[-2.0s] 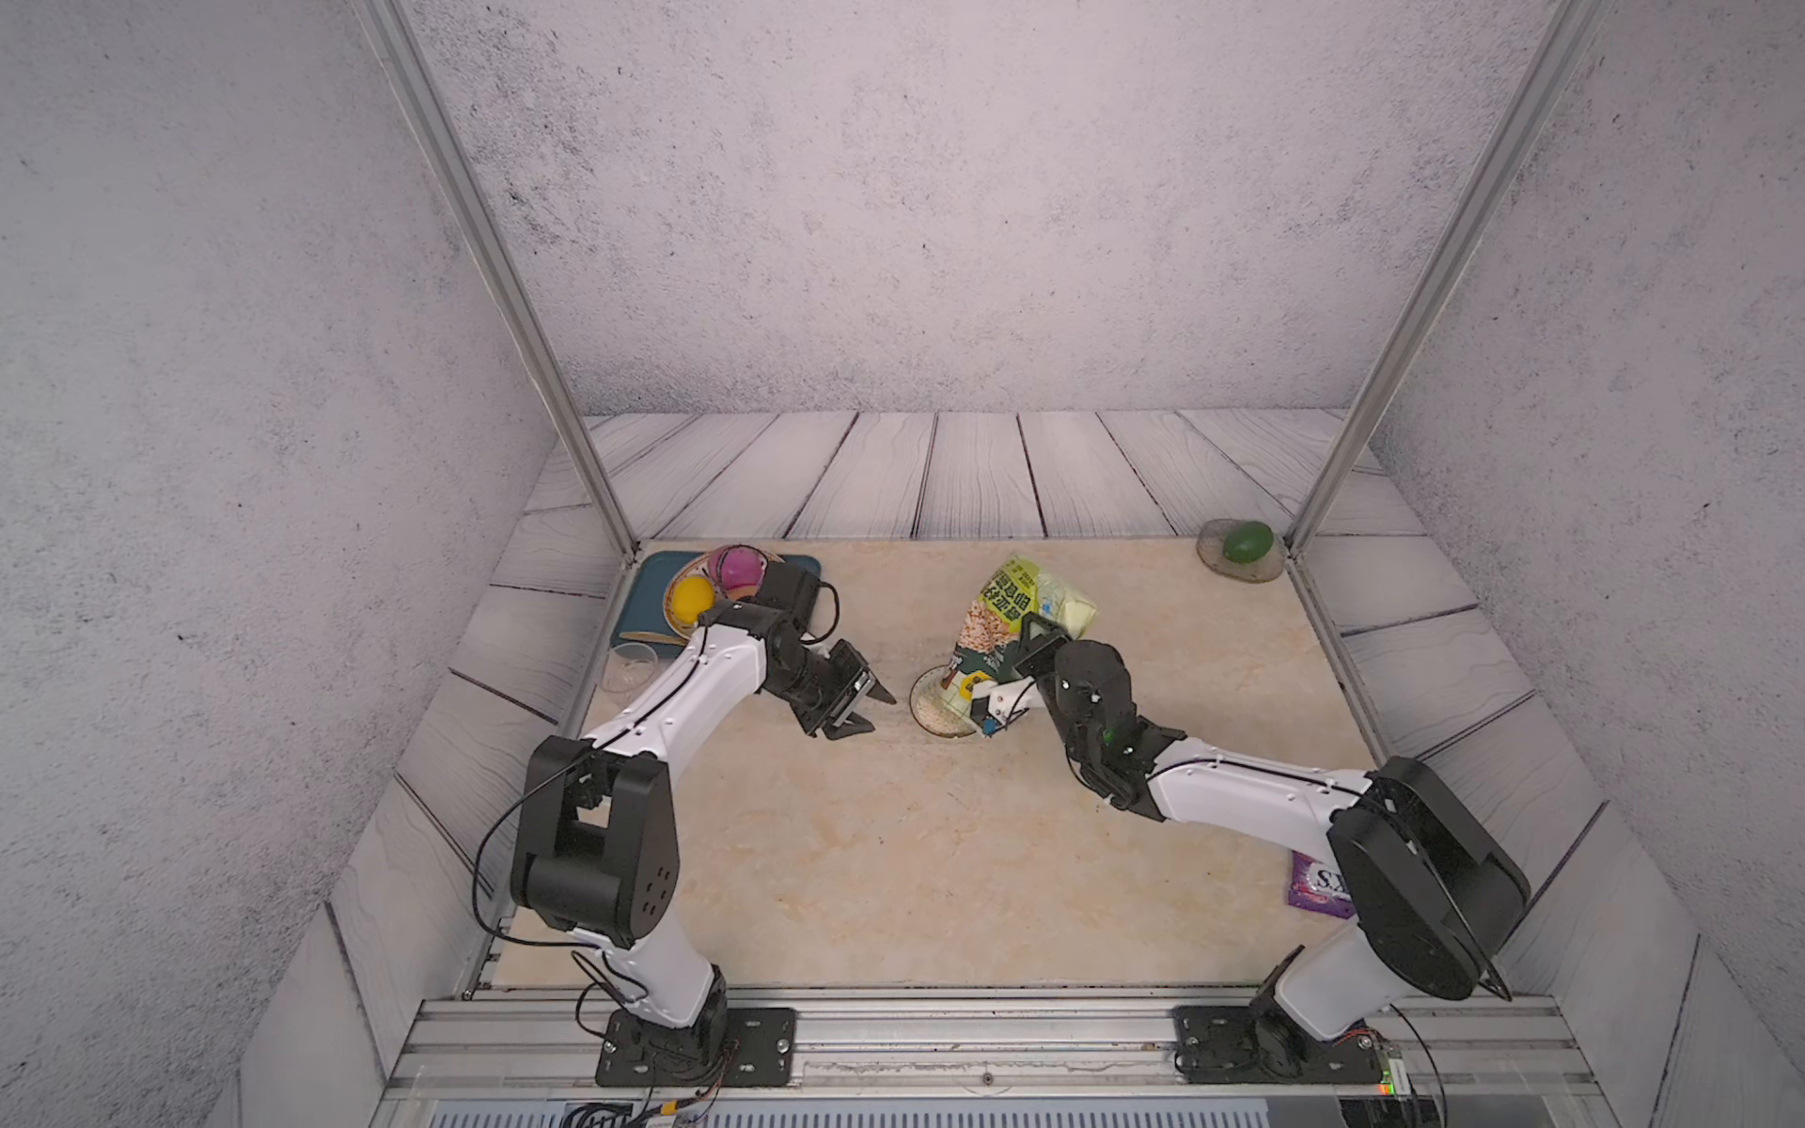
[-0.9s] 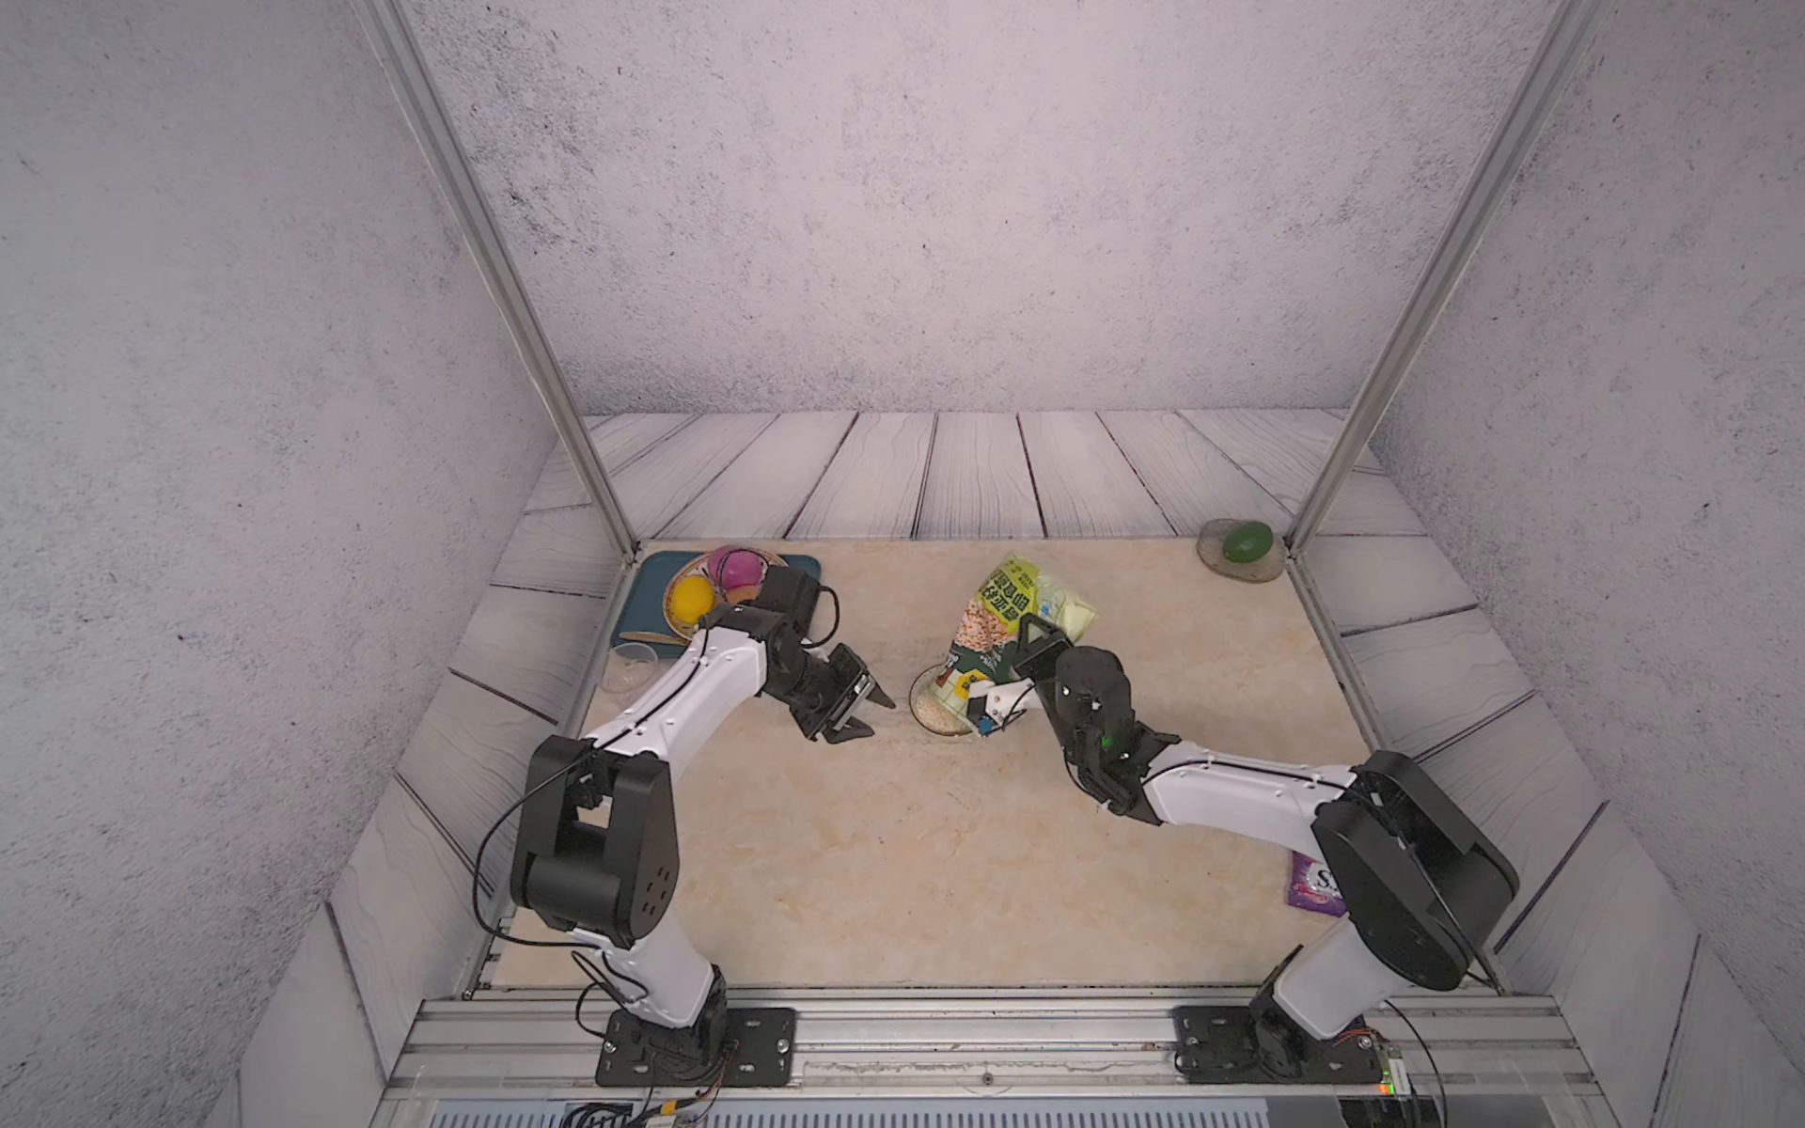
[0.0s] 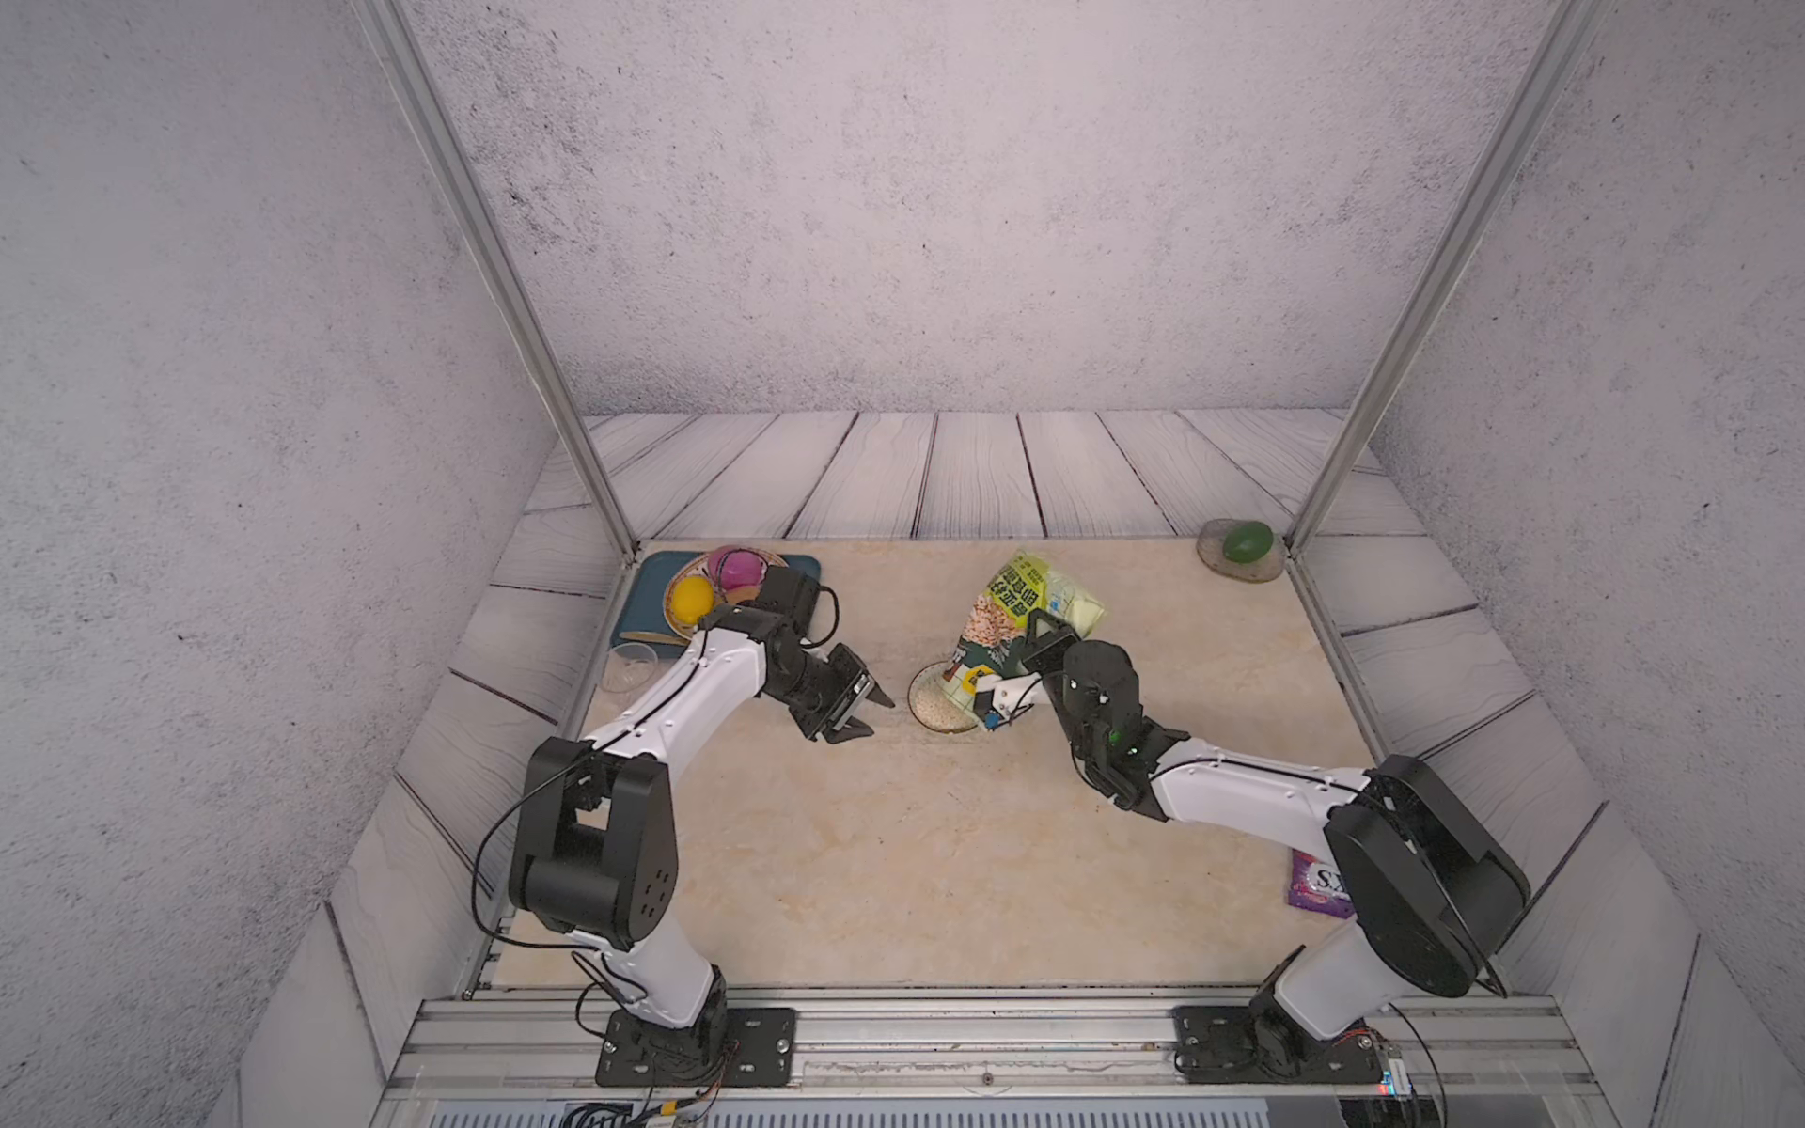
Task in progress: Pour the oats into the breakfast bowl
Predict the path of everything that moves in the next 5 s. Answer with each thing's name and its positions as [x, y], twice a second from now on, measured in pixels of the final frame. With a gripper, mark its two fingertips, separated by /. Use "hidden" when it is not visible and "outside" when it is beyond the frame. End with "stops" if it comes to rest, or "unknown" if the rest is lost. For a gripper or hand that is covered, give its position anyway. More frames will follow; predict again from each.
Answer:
robot's left gripper: [872, 731]/[892, 705] [876, 728]/[895, 702] [885, 718]/[903, 689] [921, 695]/[938, 658] [939, 687]/[953, 652] [945, 688]/[961, 645] [949, 681]/[964, 632] [955, 668]/[967, 629] [964, 665]/[967, 655] [965, 674]/[965, 672] [966, 672]/[967, 671]

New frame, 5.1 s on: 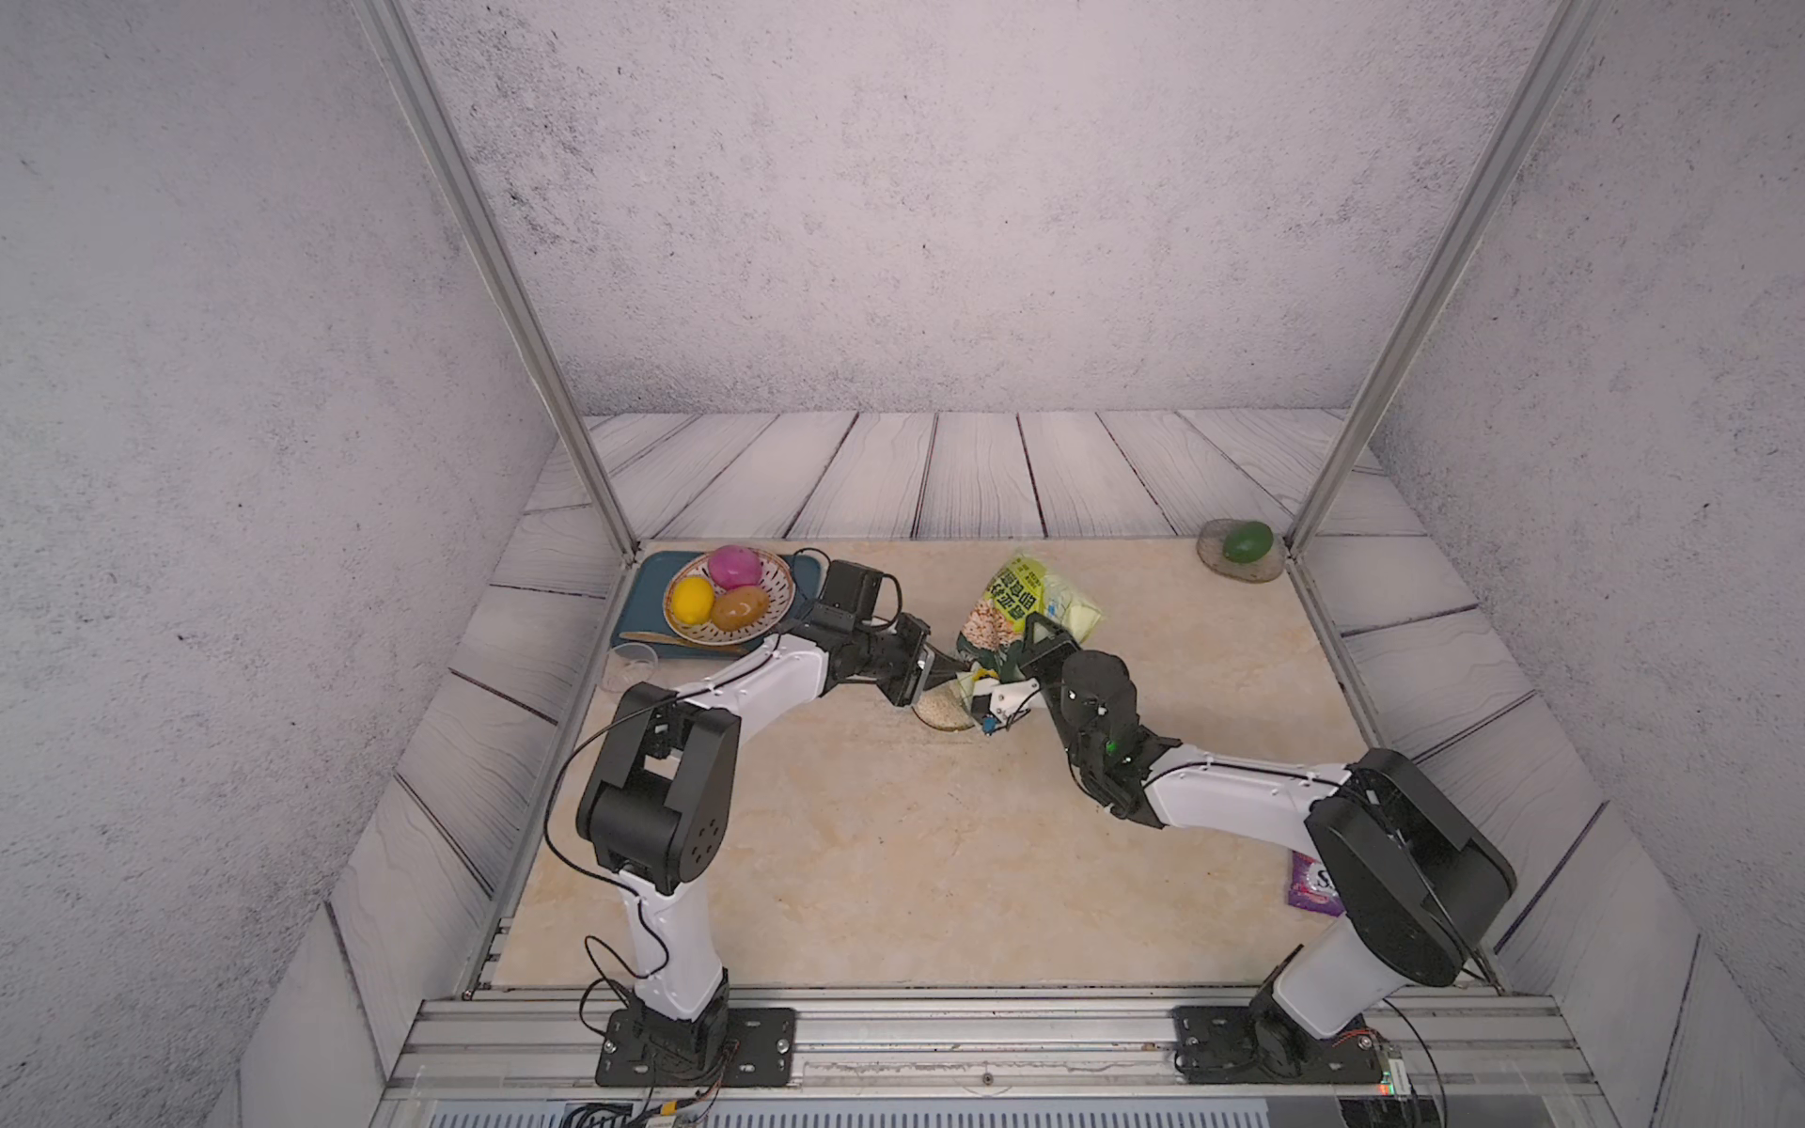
green oats bag: [1018, 632] [1035, 623] [1029, 627] [1023, 630] [1018, 629] [1015, 623] [1018, 623] [1037, 630] [1058, 640] [1063, 640] [1043, 632]
robot's right gripper: [1037, 617]/[1031, 610] [1052, 606]/[1048, 598] [1053, 611]/[1049, 603] [1043, 615]/[1037, 608] [1039, 610]/[1033, 602] [1032, 606]/[1027, 599] [1034, 607]/[1029, 600] [1055, 612]/[1050, 603] [1080, 625]/[1078, 614] [1091, 630]/[1090, 618] [1070, 618]/[1067, 607]

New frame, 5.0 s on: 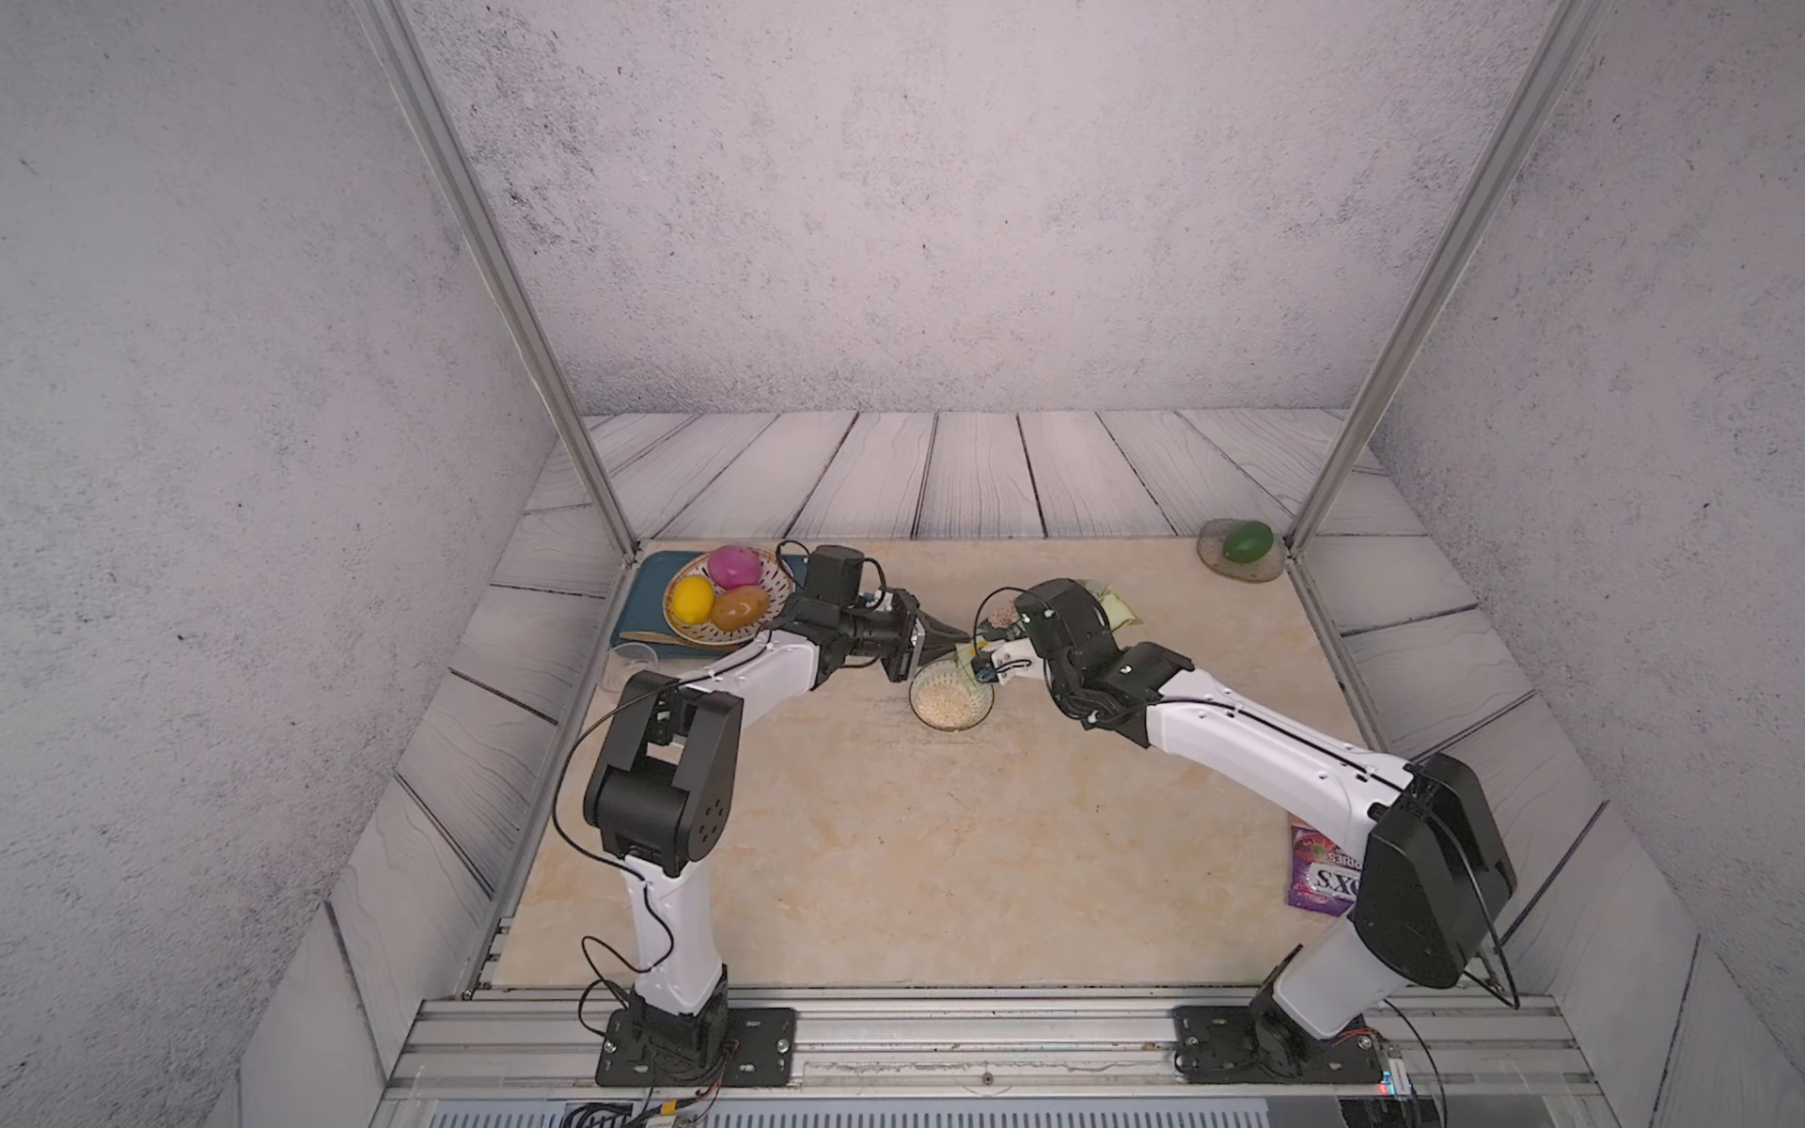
robot's right gripper: [1070, 618]/[1067, 607] [1061, 611]/[1056, 600] [1048, 612]/[1042, 602] [1038, 616]/[1032, 606] [1026, 620]/[1018, 610] [1022, 613]/[1014, 604] [1019, 611]/[1012, 601] [1019, 606]/[1012, 596] [1033, 600]/[1026, 590] stops

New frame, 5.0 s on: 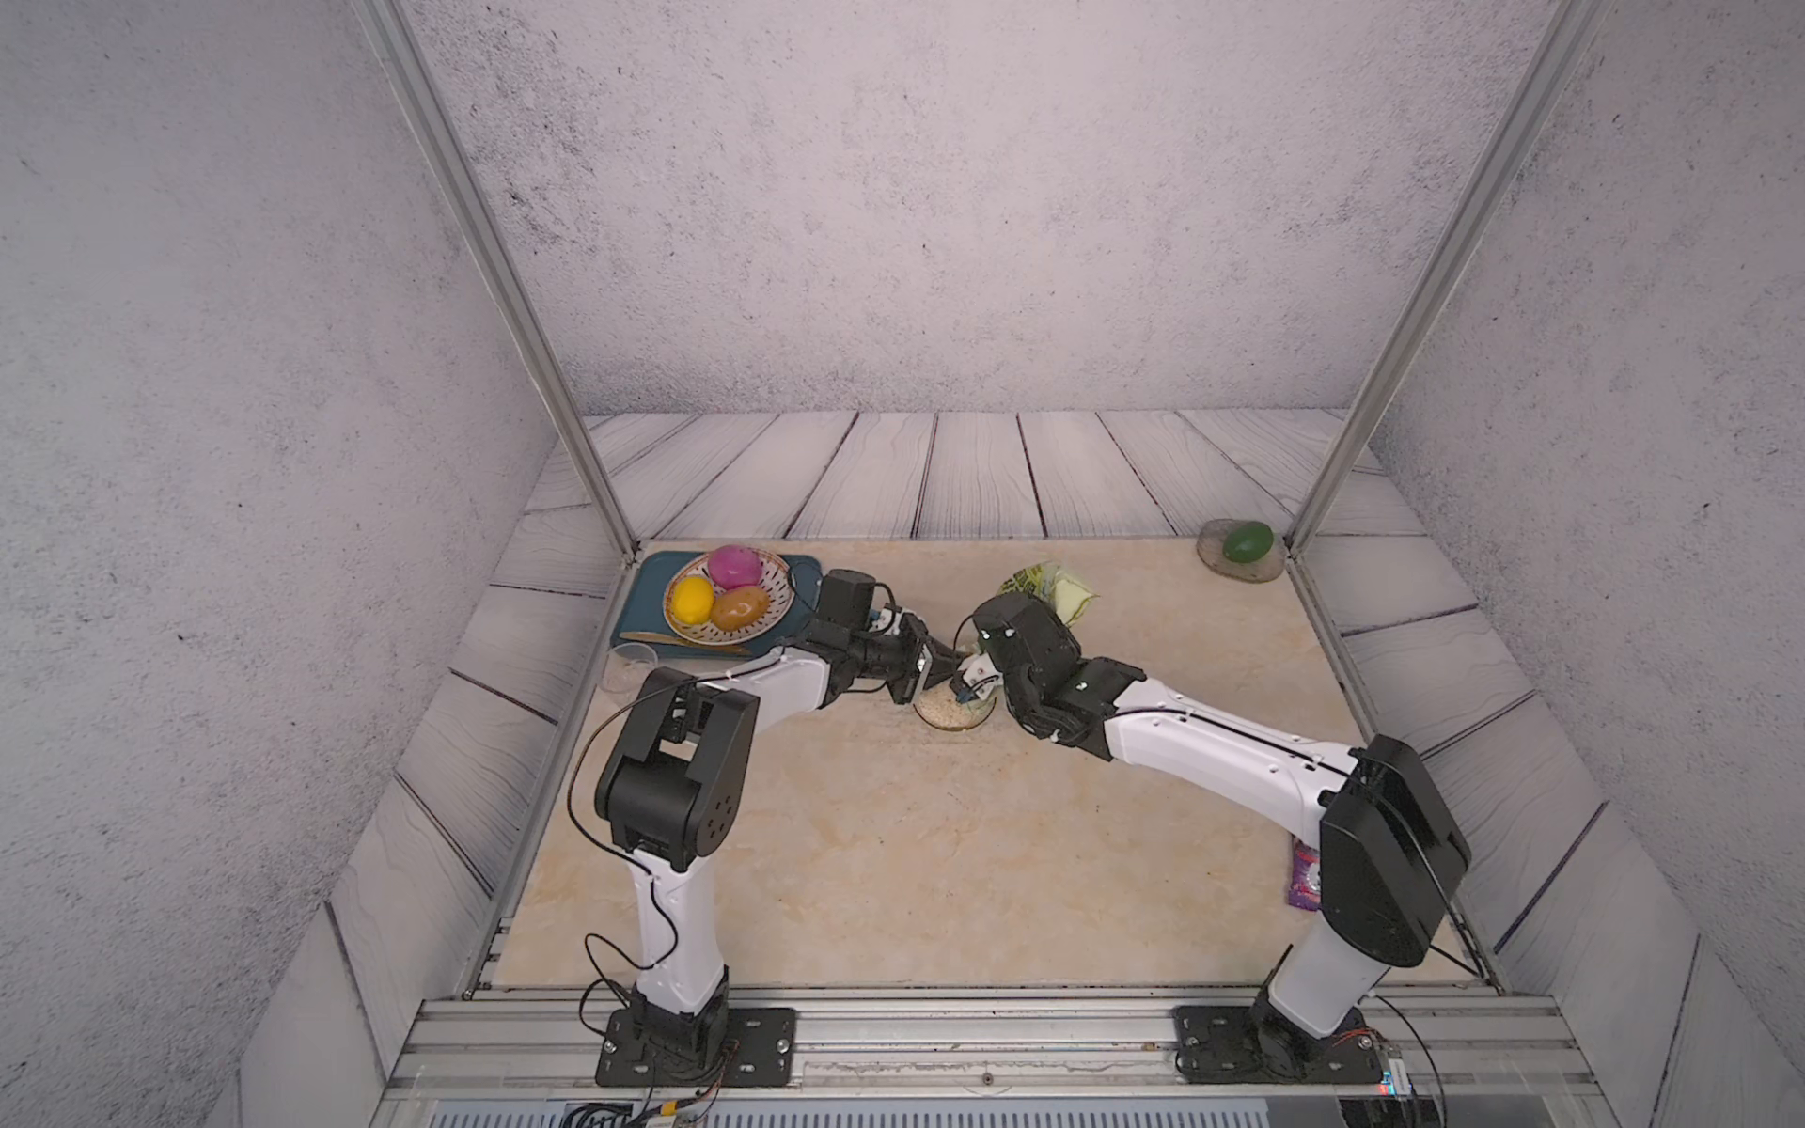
green oats bag: [1021, 626] [1018, 629] [1022, 626] [1023, 627] [1021, 629] [1023, 629] [1024, 629] [1035, 634] [1035, 640] [1042, 645] [1055, 661]
robot's right gripper: [1038, 608]/[1030, 599] [1035, 610]/[1028, 601] [1039, 610]/[1032, 601] [1042, 609]/[1036, 599] [1040, 608]/[1034, 598] [1042, 609]/[1036, 599] [1042, 610]/[1035, 600] [1051, 614]/[1045, 604] [1052, 620]/[1046, 610] [1061, 620]/[1056, 610] [1085, 636]/[1084, 625]

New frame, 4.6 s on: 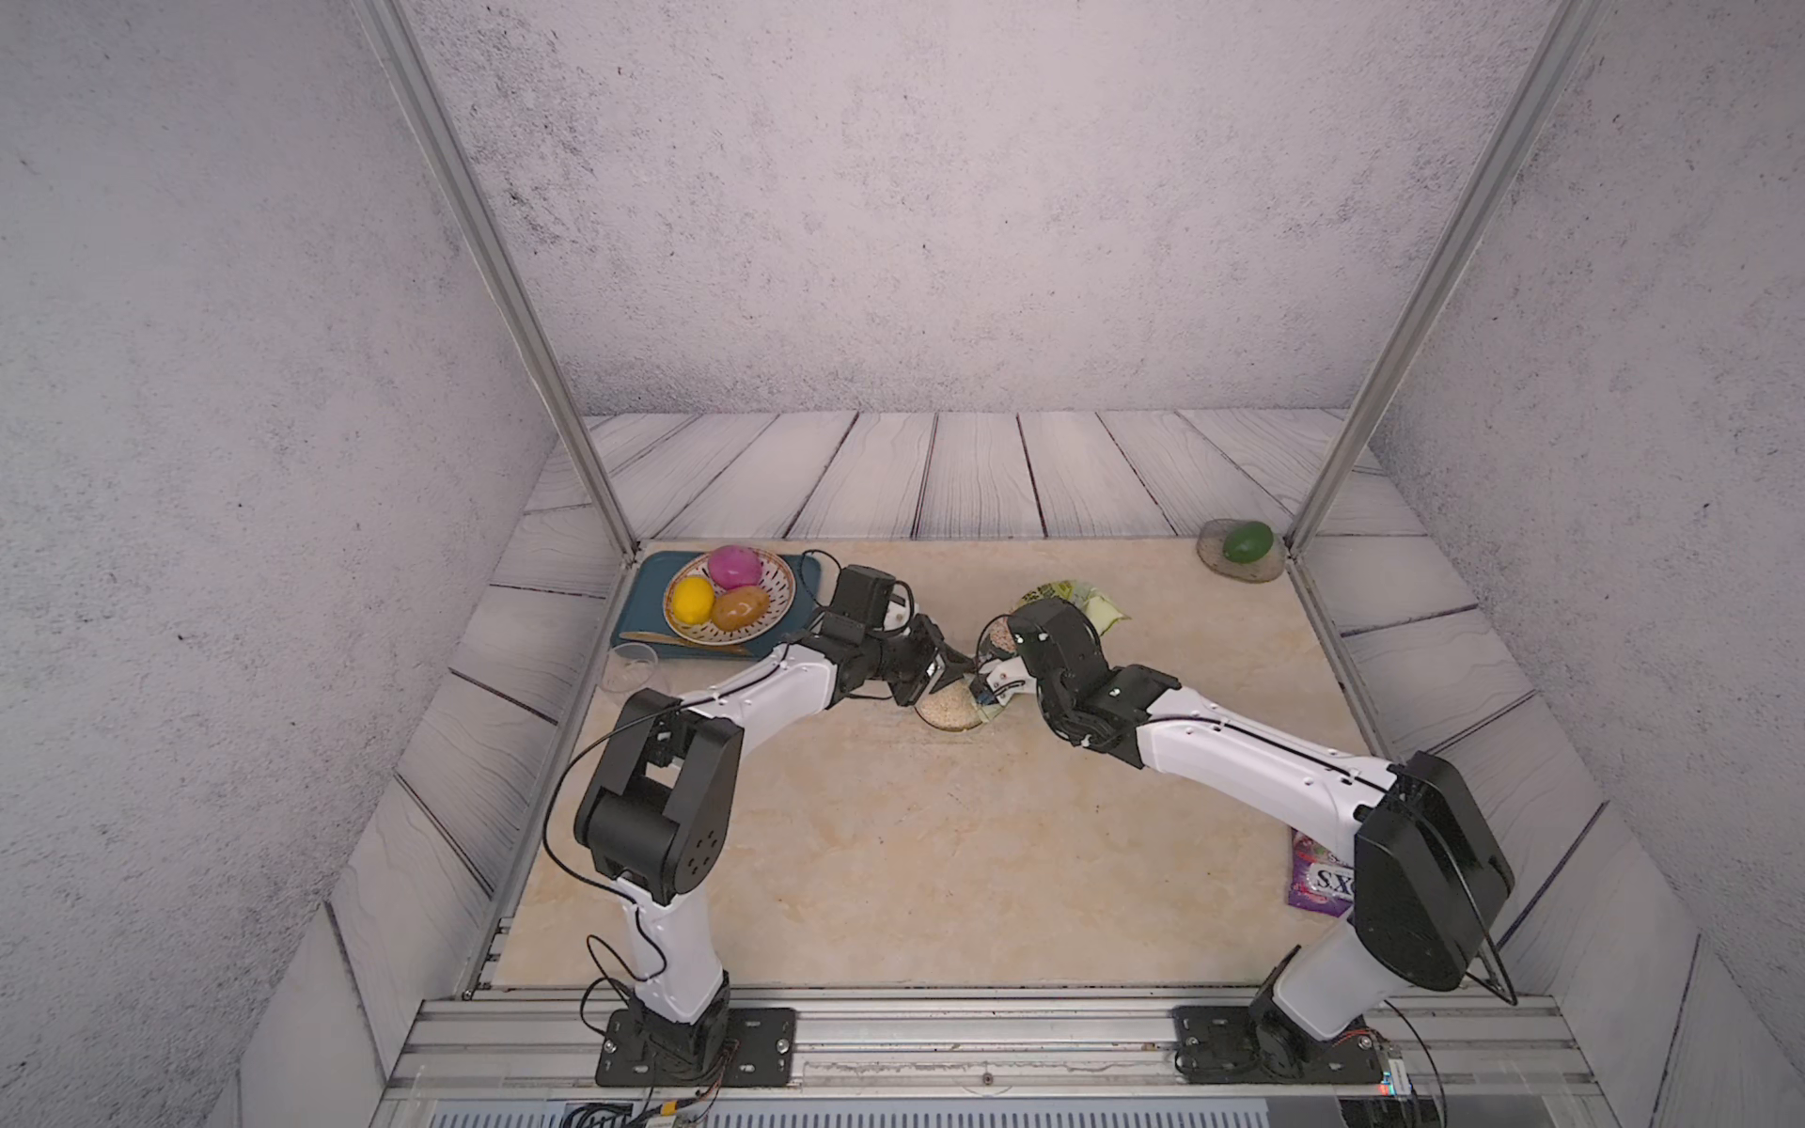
green oats bag: [1043, 646] [1058, 665] [1054, 682] [1060, 688] [1076, 676] [1087, 668] [1097, 675] [1106, 681] [1110, 686] stops
robot's left gripper: [973, 668]/[974, 667] [976, 652]/[977, 651] [973, 651]/[974, 650] [970, 669]/[977, 661] [953, 645]/[970, 625] [895, 655]/[913, 634] [880, 708]/[899, 689] [878, 722]/[898, 703] [902, 698]/[924, 682] stops
robot's right gripper: [1064, 622]/[1059, 612] [1088, 641]/[1087, 630] [1092, 669]/[1096, 657] [1106, 690]/[1113, 680] [1133, 696]/[1142, 687] [1134, 692]/[1146, 690] [1119, 719]/[1148, 720] [1129, 723]/[1200, 735] [1150, 662]/[1236, 665] [1132, 681]/[1185, 673] [1144, 668]/[1145, 668]

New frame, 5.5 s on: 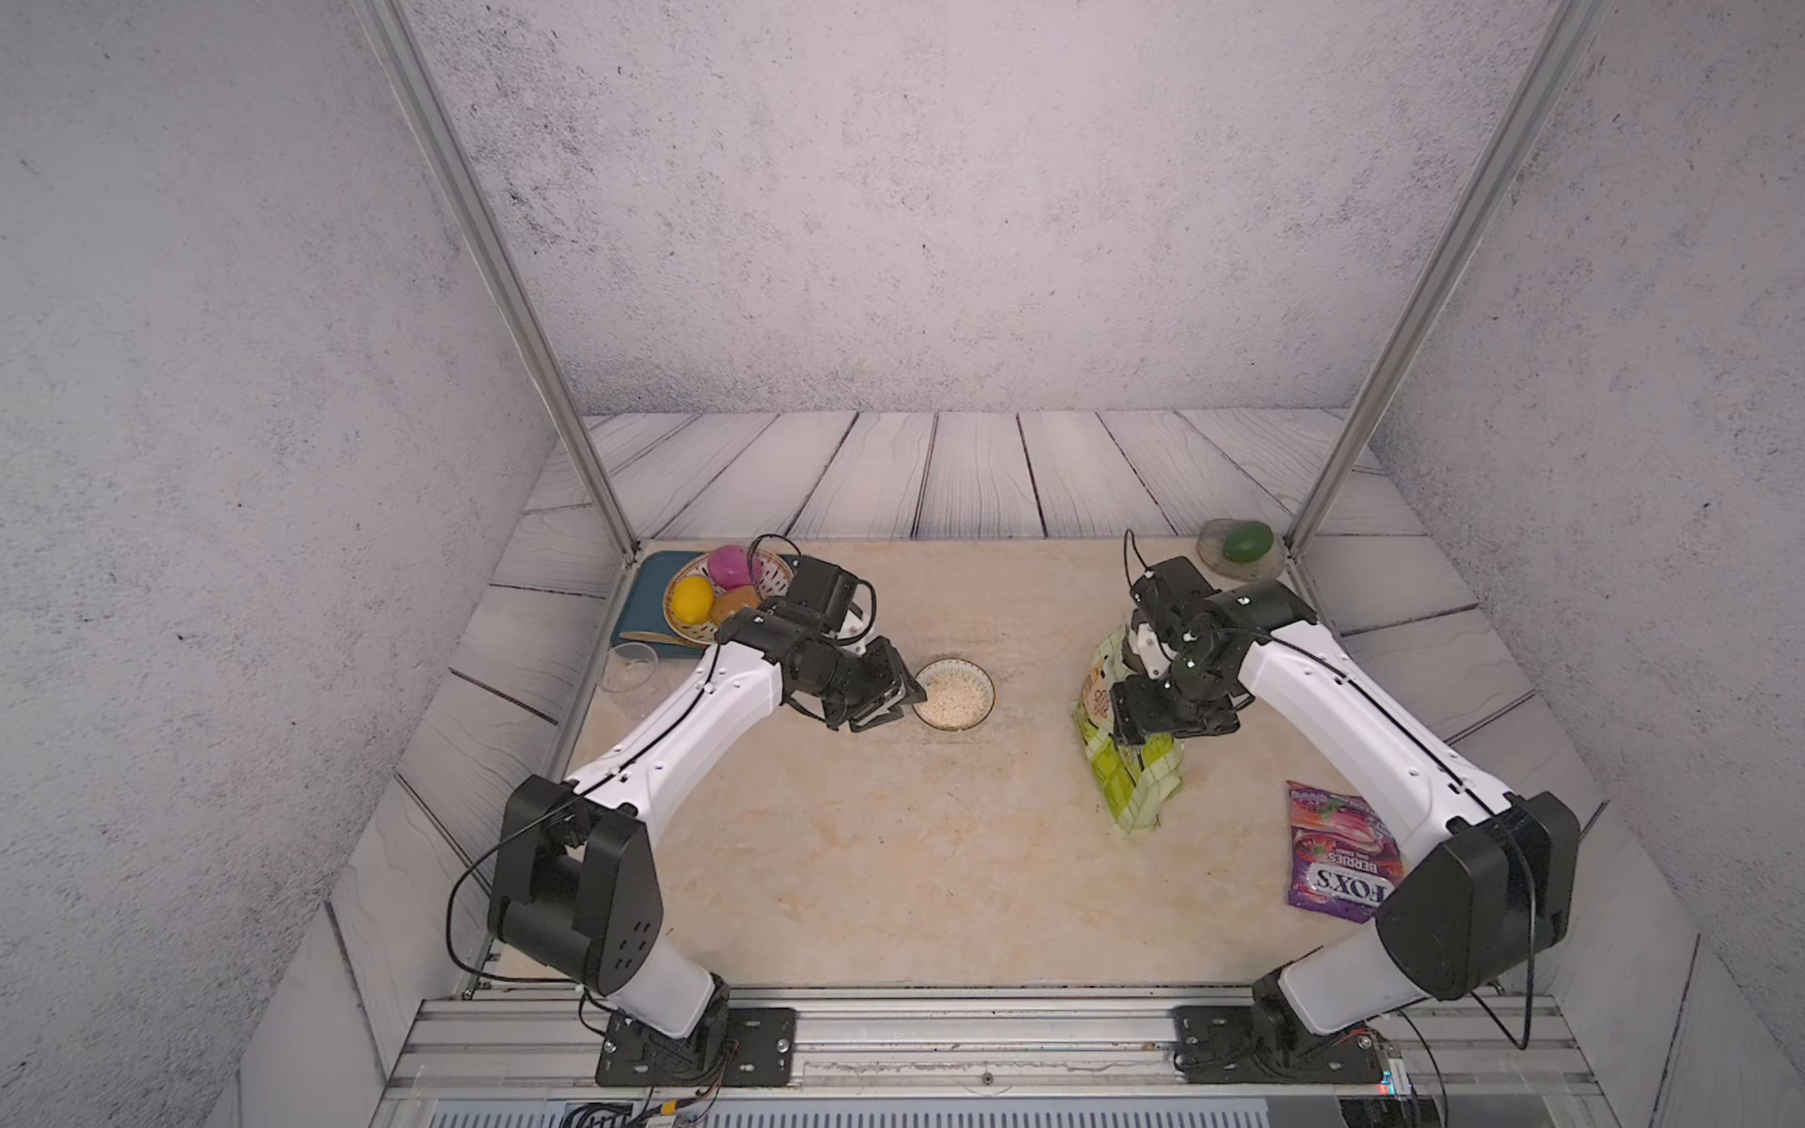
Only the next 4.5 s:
robot's left gripper: [903, 714]/[926, 697] [904, 713]/[926, 698] [905, 709]/[927, 693] [905, 707]/[926, 692] [903, 710]/[926, 694] [899, 710]/[921, 695] [898, 712]/[921, 697] [876, 709]/[913, 683] [833, 693]/[897, 663] [785, 671]/[856, 645]
robot's right gripper: [1119, 733]/[1181, 729] [1120, 675]/[1148, 673] [1120, 689]/[1161, 684] [1151, 690]/[1152, 690] [1134, 690]/[1154, 688] [1137, 682]/[1147, 681] [1128, 656]/[1129, 656] [1129, 676]/[1174, 675] [1142, 738]/[1180, 739] [1126, 701]/[1178, 705]

